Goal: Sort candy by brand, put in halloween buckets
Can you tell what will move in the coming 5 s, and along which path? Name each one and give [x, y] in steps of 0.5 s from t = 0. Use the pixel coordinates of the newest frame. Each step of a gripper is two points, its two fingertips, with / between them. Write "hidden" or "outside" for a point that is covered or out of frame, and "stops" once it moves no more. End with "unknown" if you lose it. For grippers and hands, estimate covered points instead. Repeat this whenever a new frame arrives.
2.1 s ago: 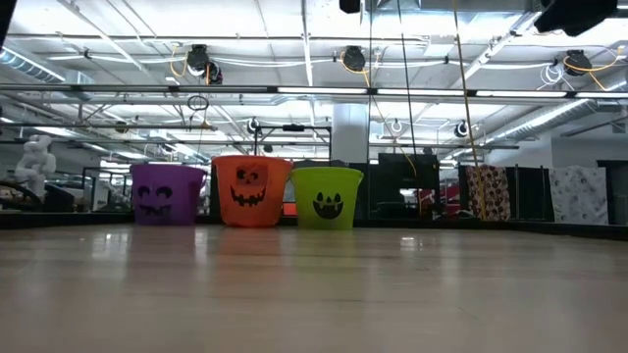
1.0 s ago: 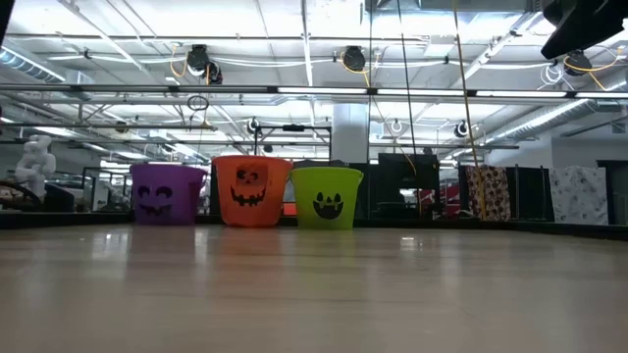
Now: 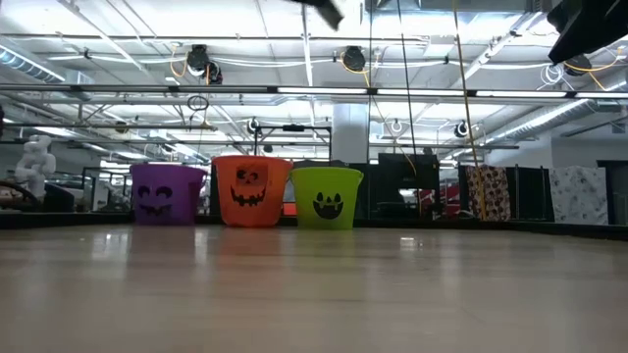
small wrapped candy: [332, 16] [234, 61] [176, 95] hidden hidden hidden hidden hidden hidden hidden hidden
robot's left gripper: outside [231, 42]/[234, 43] [169, 91]/[173, 93] [163, 130]/[172, 135] [222, 52]/[229, 45] outside [231, 38]/[231, 38] [212, 93]/[212, 93] [200, 97]/[200, 97] [195, 90]/[195, 90] [195, 85]/[194, 85]
robot's right gripper: [610, 25]/[555, 60] [611, 24]/[556, 60] [609, 24]/[554, 59] [609, 25]/[553, 58] [511, 5]/[492, 18] [425, 17]/[421, 20] [463, 89]/[463, 89] [485, 108]/[485, 108] [492, 108]/[492, 108] [519, 85]/[519, 85] [512, 75]/[512, 75]

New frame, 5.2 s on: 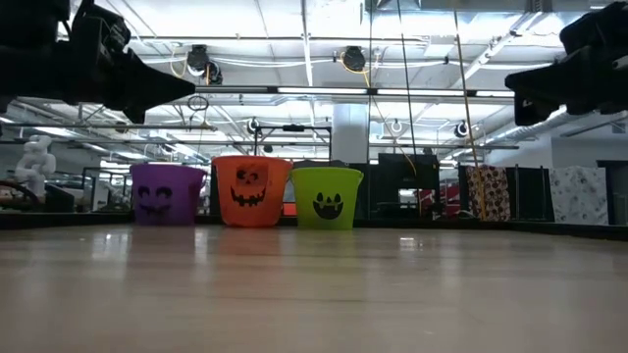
robot's left gripper: [194, 87]/[194, 86] [193, 96]/[193, 95] [194, 97]/[194, 97] [183, 89]/[183, 89] [165, 100]/[165, 100] [162, 93]/[162, 93] [156, 91]/[156, 91] [152, 88]/[151, 88] stops

